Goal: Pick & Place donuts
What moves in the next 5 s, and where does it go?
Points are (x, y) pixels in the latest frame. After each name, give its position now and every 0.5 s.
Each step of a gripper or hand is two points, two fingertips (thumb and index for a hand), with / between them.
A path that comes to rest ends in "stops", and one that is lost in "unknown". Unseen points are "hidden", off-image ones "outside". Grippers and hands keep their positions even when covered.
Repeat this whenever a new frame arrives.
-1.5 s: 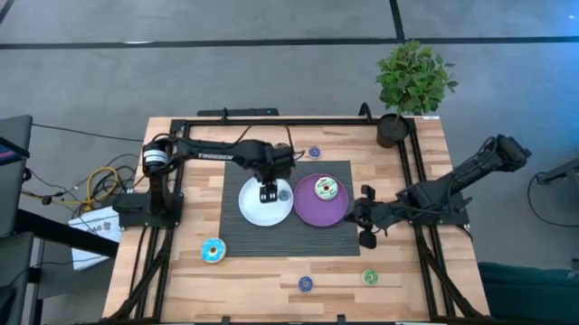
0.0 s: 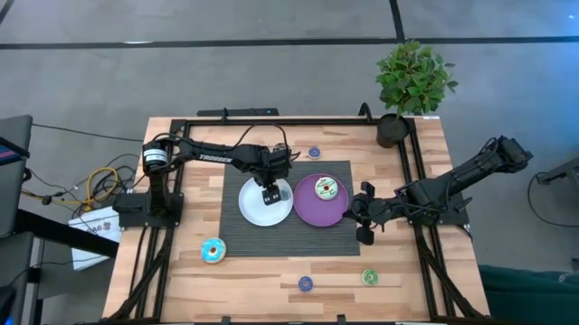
robot's left gripper: (272, 182)/(275, 193) (271, 180)/(275, 193) (267, 181)/(272, 195) (264, 173)/(272, 186) (259, 186)/(267, 201) (261, 208)/(266, 223) (236, 183)/(240, 198) (223, 172)/(227, 187) (223, 177)/(226, 192) stops
robot's right gripper: (343, 215)/(343, 215) (343, 215)/(343, 215) (343, 215)/(343, 215) (343, 216)/(343, 216) (343, 217)/(343, 217) (332, 209)/(332, 209) (302, 159)/(302, 159) (306, 152)/(309, 150) (305, 148)/(320, 143) (309, 149)/(328, 146) (306, 158)/(322, 155)

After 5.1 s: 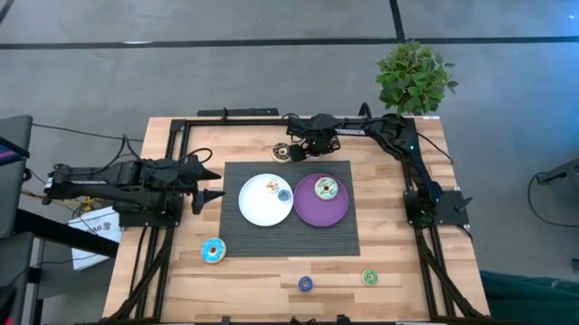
robot's right gripper: (306, 156)/(322, 153) (307, 156)/(320, 153) (309, 156)/(319, 153) (310, 154)/(320, 151) (296, 163)/(303, 157) (275, 199)/(277, 189) (271, 207)/(274, 200) (274, 211)/(276, 204) (276, 214)/(279, 205) (277, 214)/(281, 201) (280, 206)/(285, 194)

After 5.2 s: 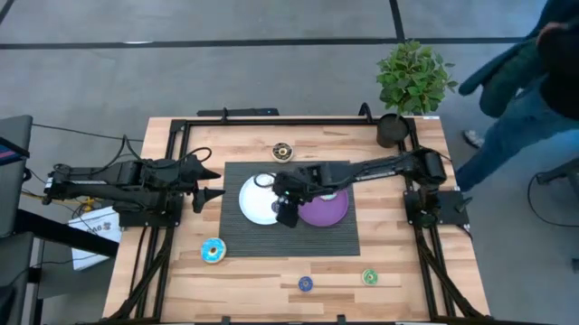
robot's left gripper: (222, 176)/(226, 190) (233, 181)/(235, 197) (269, 197)/(273, 216) (306, 235)/(304, 254) (317, 266)/(311, 285) (314, 277)/(308, 296) (310, 277)/(305, 296) (309, 279)/(306, 292) (309, 268)/(306, 281) (301, 224)/(299, 237) (271, 192)/(272, 204)
robot's right gripper: (281, 208)/(285, 197) (318, 222)/(318, 220) (351, 229)/(351, 229) (359, 233)/(359, 233) (371, 236)/(371, 236) (375, 240)/(375, 240) (375, 240)/(375, 240) (375, 239)/(375, 239) (375, 240)/(375, 240) (373, 242)/(373, 242) (368, 241)/(368, 241)

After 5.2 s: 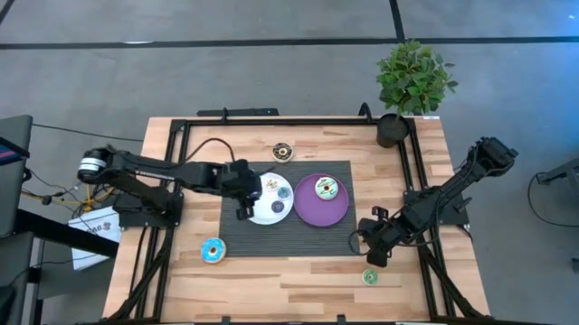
robot's left gripper: (259, 187)/(260, 199) (255, 180)/(257, 191) (253, 182)/(255, 193) (260, 185)/(262, 195) (260, 185)/(261, 196) (259, 184)/(262, 198) (261, 180)/(264, 196) (256, 179)/(259, 195) (251, 177)/(257, 193) (236, 202)/(245, 216) (204, 227)/(219, 235)
robot's right gripper: (364, 240)/(364, 240) (357, 231)/(357, 231) (353, 225)/(353, 225) (350, 226)/(350, 226) (349, 226)/(349, 226) stops

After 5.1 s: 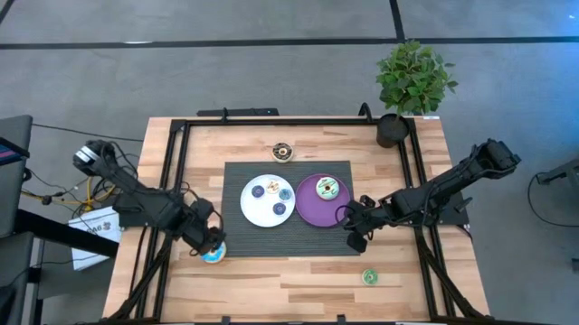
robot's left gripper: (200, 228)/(215, 236) (201, 235)/(210, 251) (206, 238)/(214, 254) (207, 241)/(212, 252) (207, 239)/(211, 250) (208, 234)/(213, 246) (205, 237)/(213, 253) (206, 236)/(214, 251) (208, 240)/(215, 250) stops

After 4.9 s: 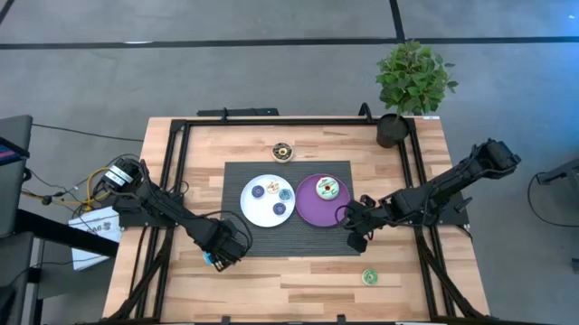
large light blue donut: (214, 254) (215, 254) (215, 255) (215, 255) (215, 254) (215, 254) (215, 254) (215, 254) (215, 254) (223, 255) (238, 253)
human hand: outside outside outside outside outside outside (558, 272)/(546, 270) (555, 287)/(544, 284) (552, 291)/(541, 289) (562, 288)/(552, 287) (571, 286)/(562, 284)
robot's left gripper: (208, 243)/(214, 253) (209, 243)/(215, 252) (212, 238)/(217, 247) (210, 241)/(216, 251) (209, 242)/(214, 251) (212, 241)/(217, 251) (211, 244)/(217, 253) (211, 244)/(216, 253) (211, 245)/(216, 252) (217, 247)/(221, 255) (234, 247)/(239, 254)

